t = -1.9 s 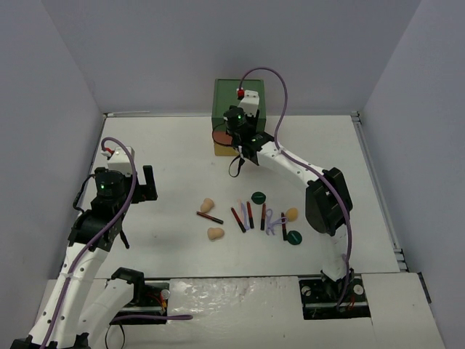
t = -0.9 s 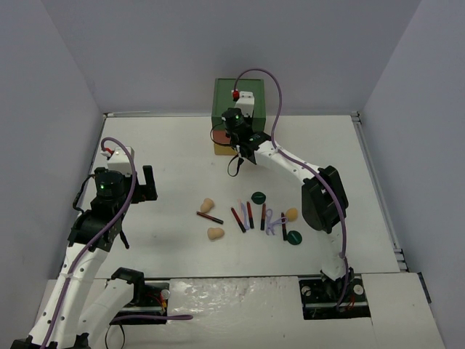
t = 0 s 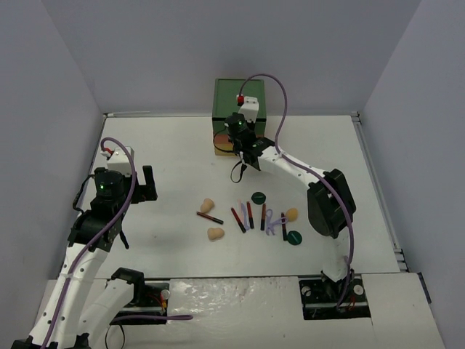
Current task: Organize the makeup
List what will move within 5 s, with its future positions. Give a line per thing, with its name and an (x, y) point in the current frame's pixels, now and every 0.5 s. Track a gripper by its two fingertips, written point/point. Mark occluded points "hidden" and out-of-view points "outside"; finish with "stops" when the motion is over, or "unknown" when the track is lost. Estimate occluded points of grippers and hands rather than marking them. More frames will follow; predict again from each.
green drawer with white knob: (239, 127) (238, 134) (237, 136) stops
robot's right gripper: (235, 131)/(241, 132) (236, 146)/(241, 147) (226, 156)/(241, 157) (216, 166)/(240, 160) (210, 215)/(217, 208) (208, 223)/(211, 219) (209, 220)/(211, 217) (220, 141)/(223, 138) (231, 136)/(238, 126) (234, 143)/(253, 129) (241, 209)/(255, 202)

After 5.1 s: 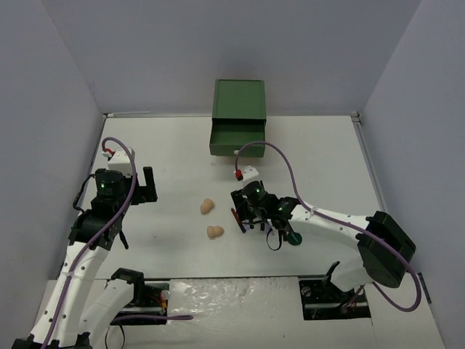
red lip gloss with black cap: (238, 220) (238, 220) hidden hidden hidden hidden hidden (222, 186) hidden (238, 145) hidden
robot's right gripper: (238, 209)/(251, 203) (235, 216)/(243, 212) (232, 219)/(240, 215) (228, 220)/(235, 216) (231, 225)/(241, 219) (234, 229)/(240, 226) (235, 231)/(238, 230) (238, 159)/(241, 156) (250, 129)/(252, 126) (249, 133)/(265, 120) (261, 202)/(277, 199)

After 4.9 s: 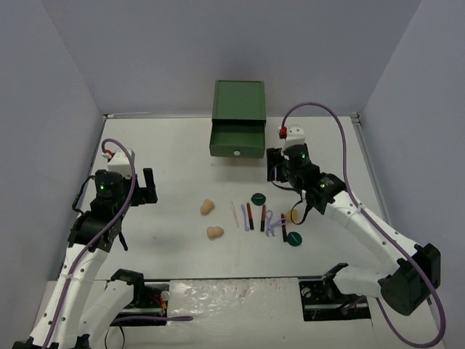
red lip gloss with black cap: (250, 215) (250, 215) (250, 215) hidden (242, 139) (241, 140) (241, 142) hidden hidden hidden hidden
robot's right gripper: (268, 167)/(286, 164) (251, 212)/(264, 210) (247, 215)/(257, 213) (251, 212)/(254, 211) (240, 132)/(243, 129) (229, 136)/(239, 121) (267, 160)/(289, 155) (259, 208)/(272, 207) (257, 213)/(265, 213) (256, 214)/(259, 214) (238, 172)/(242, 171)

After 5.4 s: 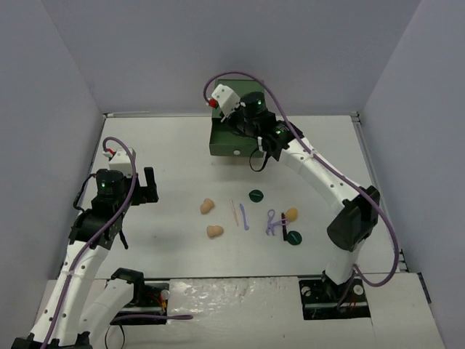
red lip gloss with black cap: hidden (246, 127) (244, 131) (237, 140) stops
red lip gloss with black cap: (284, 226) (284, 226) (284, 226) (284, 226) (284, 226) (278, 225) (276, 211) (276, 196) hidden hidden hidden
purple eyelash curler: (275, 222) (275, 222) (275, 222) (275, 222) (275, 222) (273, 221) (267, 218) (262, 214) stops
robot's right gripper: (233, 120)/(236, 116) (236, 129)/(254, 113) (274, 191)/(291, 190) (280, 220)/(290, 221) (278, 227)/(285, 227) (276, 226)/(279, 227) (269, 213)/(272, 213) (270, 181)/(273, 180) (244, 128)/(247, 125) (231, 139)/(241, 120) (238, 144)/(261, 135)

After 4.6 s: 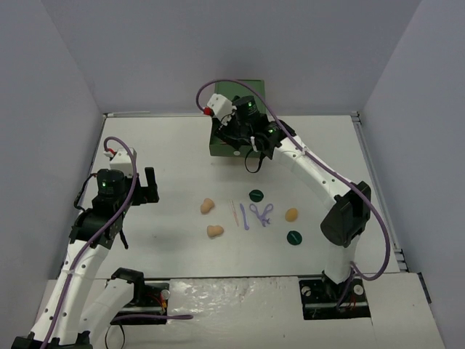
green drawer with white knob: (238, 138) (238, 138) (238, 138) (238, 138) (238, 136) (241, 131) (241, 127) stops
red lip gloss with black cap: (235, 142) (235, 142) (235, 142) (235, 142) (236, 140) (239, 129) hidden hidden hidden hidden hidden
robot's right gripper: (231, 135)/(243, 117) (235, 153)/(258, 146) (235, 164)/(253, 162) (233, 156)/(244, 155) (234, 154)/(241, 154) (238, 140)/(245, 141) (237, 133)/(246, 133) (235, 131)/(248, 131) (232, 128)/(250, 129) (234, 135)/(252, 136) (238, 143)/(251, 143)

